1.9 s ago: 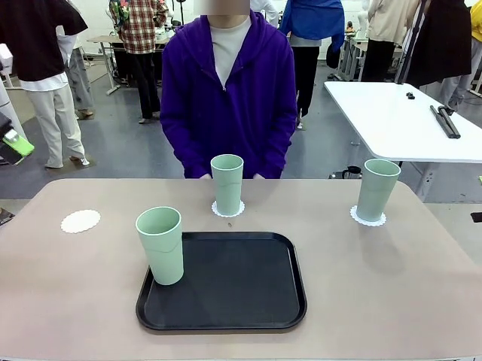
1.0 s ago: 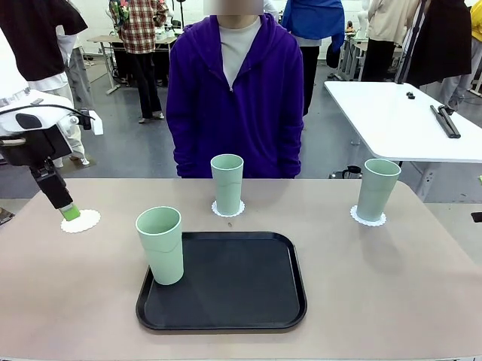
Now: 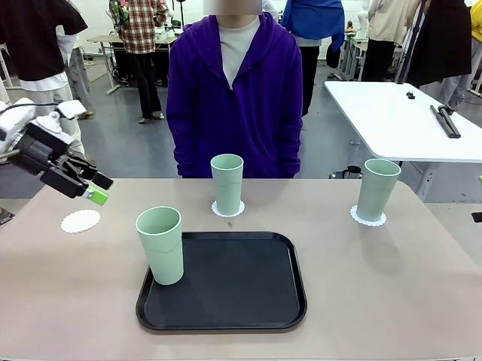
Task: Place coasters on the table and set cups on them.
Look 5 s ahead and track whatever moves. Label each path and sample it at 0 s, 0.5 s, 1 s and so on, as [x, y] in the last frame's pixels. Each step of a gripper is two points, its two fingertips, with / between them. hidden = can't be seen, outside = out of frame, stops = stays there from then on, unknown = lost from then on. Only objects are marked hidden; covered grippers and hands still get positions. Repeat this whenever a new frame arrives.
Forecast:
robot's left gripper: [105, 202]/[110, 187] [112, 205]/[123, 190] [118, 220]/[127, 203] [119, 220]/[128, 204] [116, 241]/[133, 220] [117, 253]/[136, 228] [131, 261]/[147, 238] [138, 259]/[154, 237] [141, 260]/[156, 237] [149, 264]/[165, 242] [160, 267]/[176, 244]

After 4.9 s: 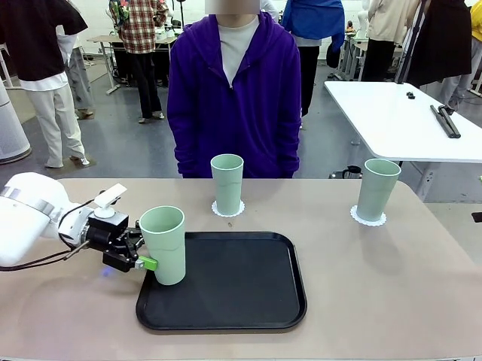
light green plastic cup: [165, 244] [167, 245] [169, 247] [160, 217] [148, 191] [135, 165] [116, 141] [73, 130] [46, 122] [34, 121] [42, 137]
robot's left gripper: [157, 266]/[174, 243] [166, 271]/[184, 247] [182, 265]/[186, 260] [166, 247]/[183, 226] [143, 171]/[161, 158] [140, 165]/[158, 151] [121, 161]/[134, 150] [82, 144]/[87, 135] [52, 133]/[54, 124] [49, 133]/[50, 124] [52, 139]/[53, 130]

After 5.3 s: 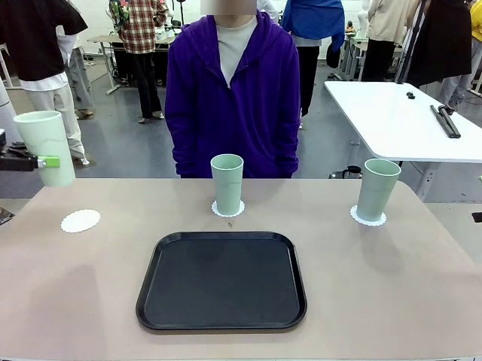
light green plastic cup: [47, 147] [56, 167] [65, 187] [66, 193] [67, 193] [67, 192] [67, 192] [68, 193] stops
robot's left gripper: [62, 163]/[64, 153] [71, 187]/[76, 173] [75, 204]/[81, 190] [76, 210]/[82, 196] [77, 209]/[84, 195] [76, 208]/[84, 193] [76, 208]/[84, 193] [79, 211]/[87, 196] [79, 211]/[87, 195] [76, 213]/[86, 195] [75, 217]/[85, 198]

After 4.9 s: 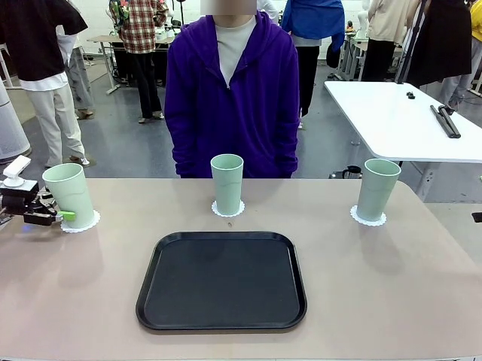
robot's left gripper: [75, 216]/[85, 198] [72, 220]/[82, 200] [56, 226]/[68, 206] [28, 199]/[35, 180] outside/[1, 166] outside outside outside outside outside outside

